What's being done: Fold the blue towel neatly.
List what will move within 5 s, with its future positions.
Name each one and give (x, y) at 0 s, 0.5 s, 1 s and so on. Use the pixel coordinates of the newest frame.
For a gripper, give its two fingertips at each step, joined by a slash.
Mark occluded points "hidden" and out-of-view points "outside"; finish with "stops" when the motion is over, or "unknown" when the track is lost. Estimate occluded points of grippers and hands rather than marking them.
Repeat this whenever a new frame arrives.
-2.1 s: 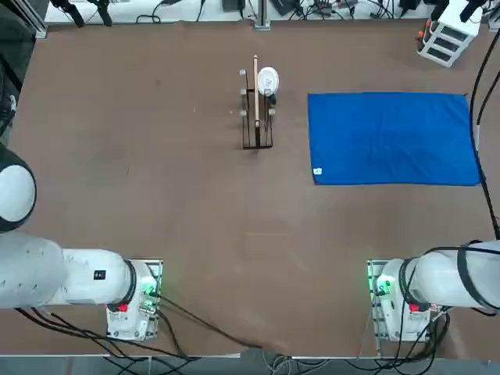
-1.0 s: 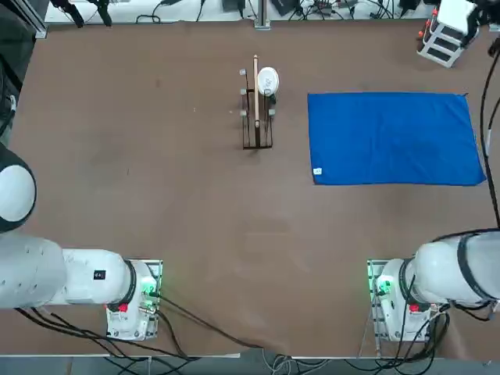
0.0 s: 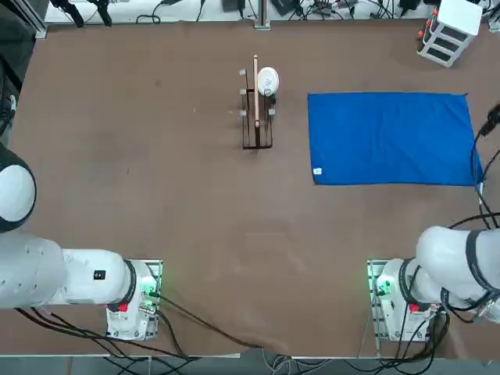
blue towel: (394, 139) (394, 139) (394, 139) (394, 139) (394, 139) (394, 139) (394, 139) (393, 139) (391, 138) (386, 138) (380, 137)
right gripper: outside (481, 167)/(498, 182) (480, 169)/(498, 184) (477, 173)/(495, 188) (476, 176)/(491, 189) (477, 177)/(487, 187) (478, 177)/(484, 183) (478, 174)/(480, 176) (471, 160)/(474, 162) (454, 144)/(457, 146) (433, 129)/(436, 131)

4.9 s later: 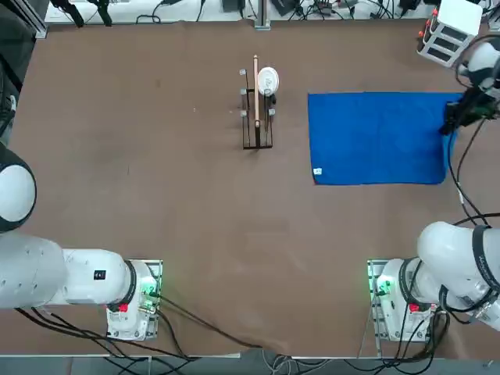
blue towel: (382, 138) (373, 136) (367, 135) (362, 135) (358, 136) (355, 137) (354, 138) stops
right gripper: (441, 131)/(444, 134) (410, 123)/(412, 125) (382, 122)/(384, 124) (364, 124)/(366, 125) (350, 129)/(352, 131) (340, 140)/(342, 142) (335, 150)/(338, 151) (332, 155)/(334, 157) (327, 159)/(329, 160) (322, 162)/(325, 163) (319, 164)/(322, 166)

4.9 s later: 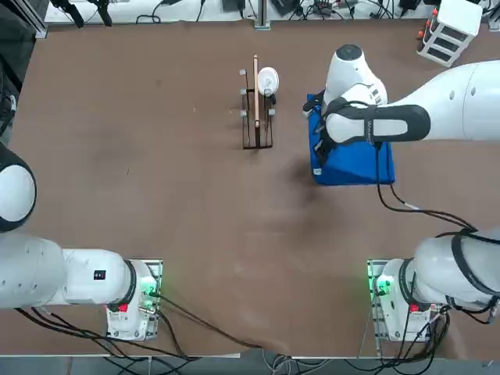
right gripper: (320, 164)/(322, 166) (319, 166)/(321, 167) (315, 168)/(317, 170) (311, 171)/(314, 173) (307, 176)/(316, 170) (306, 163)/(322, 152) (314, 123)/(332, 118) (320, 109)/(337, 110) (320, 105)/(336, 108) (319, 101)/(335, 106) (318, 96)/(333, 104)

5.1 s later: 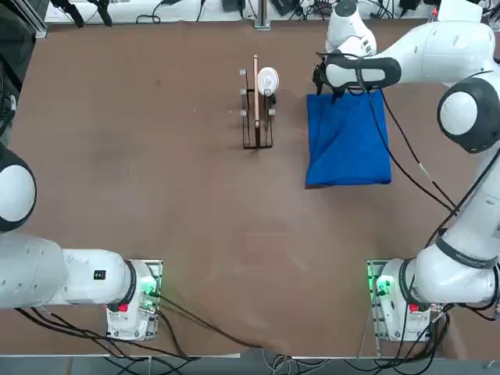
right gripper: (318, 95)/(333, 103) (322, 99)/(335, 108) (320, 102)/(333, 110) (321, 102)/(332, 110) (322, 104)/(333, 111) (323, 105)/(331, 112) (324, 106)/(329, 110) (324, 107)/(327, 109) (321, 98)/(323, 100) (317, 91)/(320, 92) (313, 89)/(316, 91)

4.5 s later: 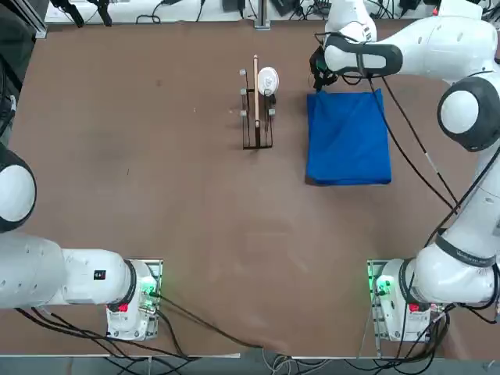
right gripper: (317, 91)/(320, 92) (313, 89)/(316, 91) (307, 84)/(309, 86) (304, 83)/(307, 84) (302, 81)/(304, 83) (299, 77)/(307, 82) (299, 72)/(313, 80) (313, 65)/(331, 70) (336, 50)/(356, 50) (363, 39)/(385, 36) (388, 30)/(412, 24)

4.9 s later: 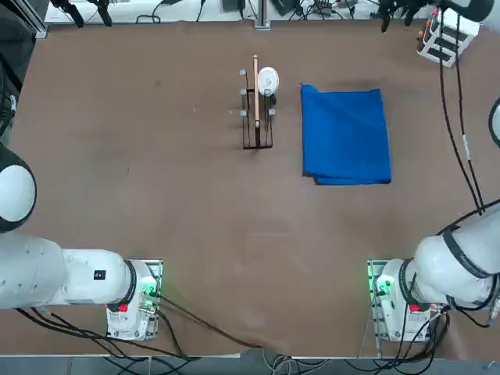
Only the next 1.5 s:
right gripper: (384, 31)/(407, 25) (403, 26)/(428, 20) (416, 18)/(443, 15) (424, 9)/(452, 8)

